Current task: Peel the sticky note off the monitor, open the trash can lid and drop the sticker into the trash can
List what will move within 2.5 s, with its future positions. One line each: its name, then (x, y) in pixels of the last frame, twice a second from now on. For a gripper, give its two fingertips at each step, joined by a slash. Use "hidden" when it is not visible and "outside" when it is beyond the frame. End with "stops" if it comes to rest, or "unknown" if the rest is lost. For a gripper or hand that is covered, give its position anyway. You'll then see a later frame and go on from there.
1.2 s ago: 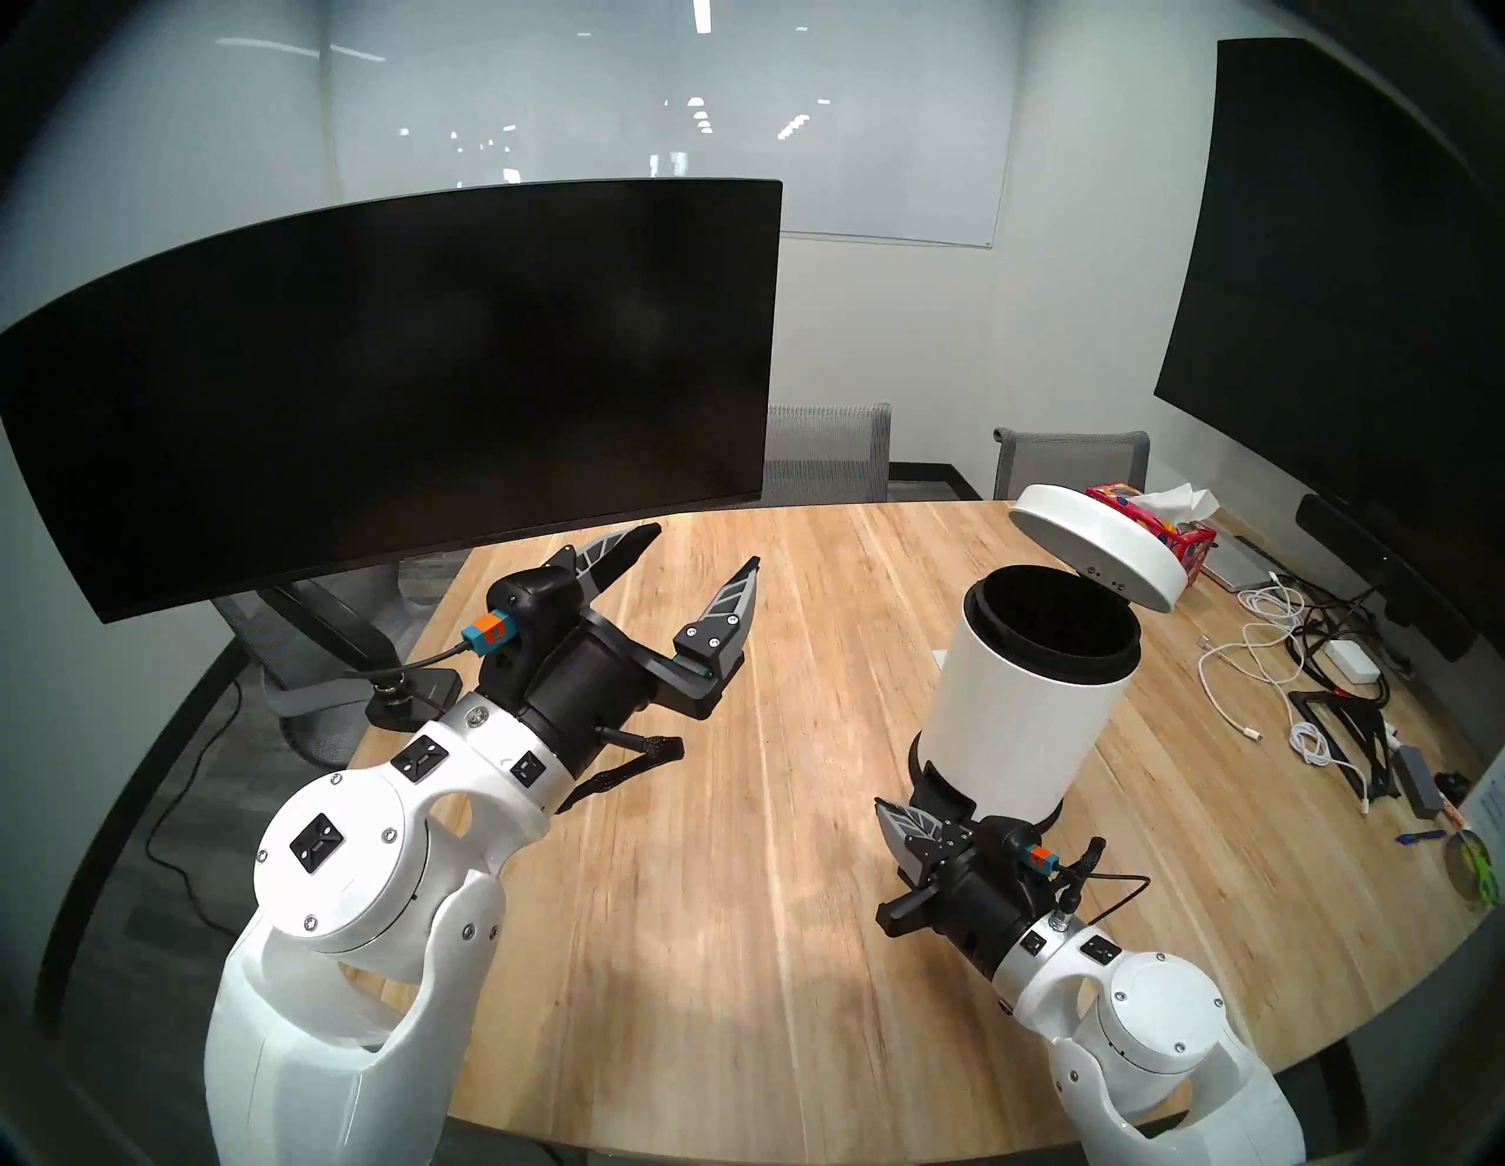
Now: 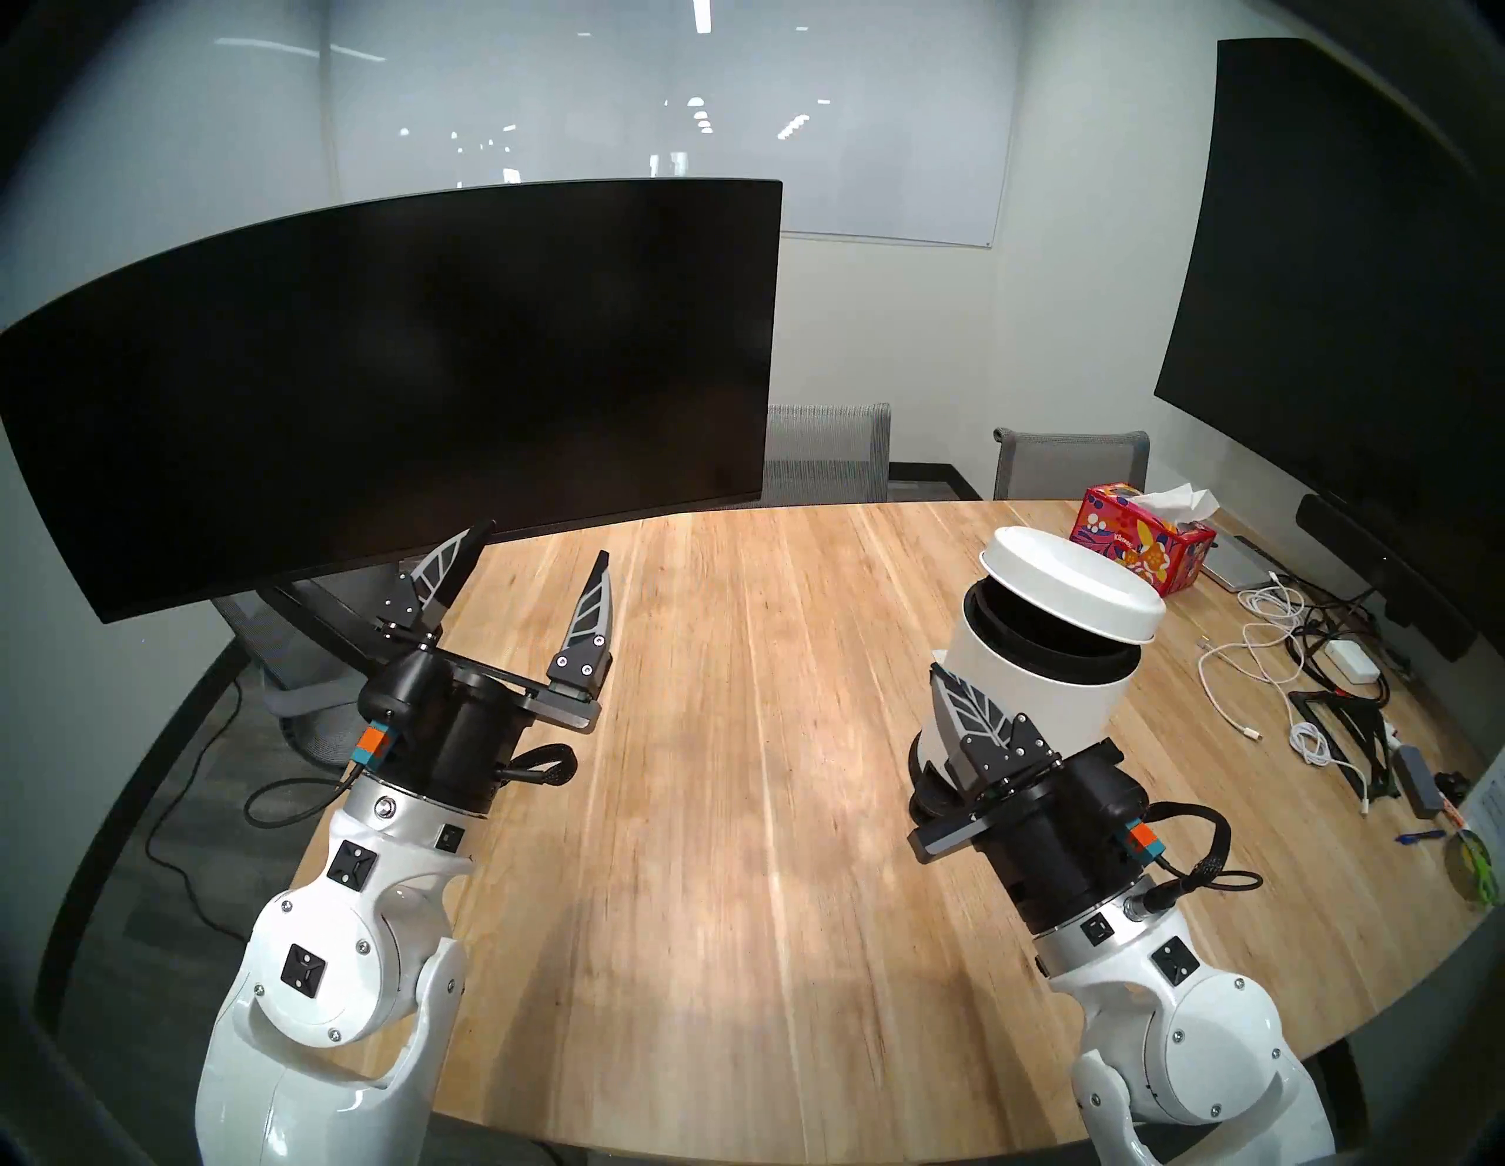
white round trash can lid: (1072, 585) (1065, 596) (1059, 607) stops
robot's left gripper: (491, 520)/(597, 551) (483, 523)/(593, 552) (468, 534)/(578, 563) (466, 541)/(576, 573) stops
robot's right gripper: (943, 667)/(939, 668) (966, 643)/(962, 644) (964, 648)/(960, 649) stops

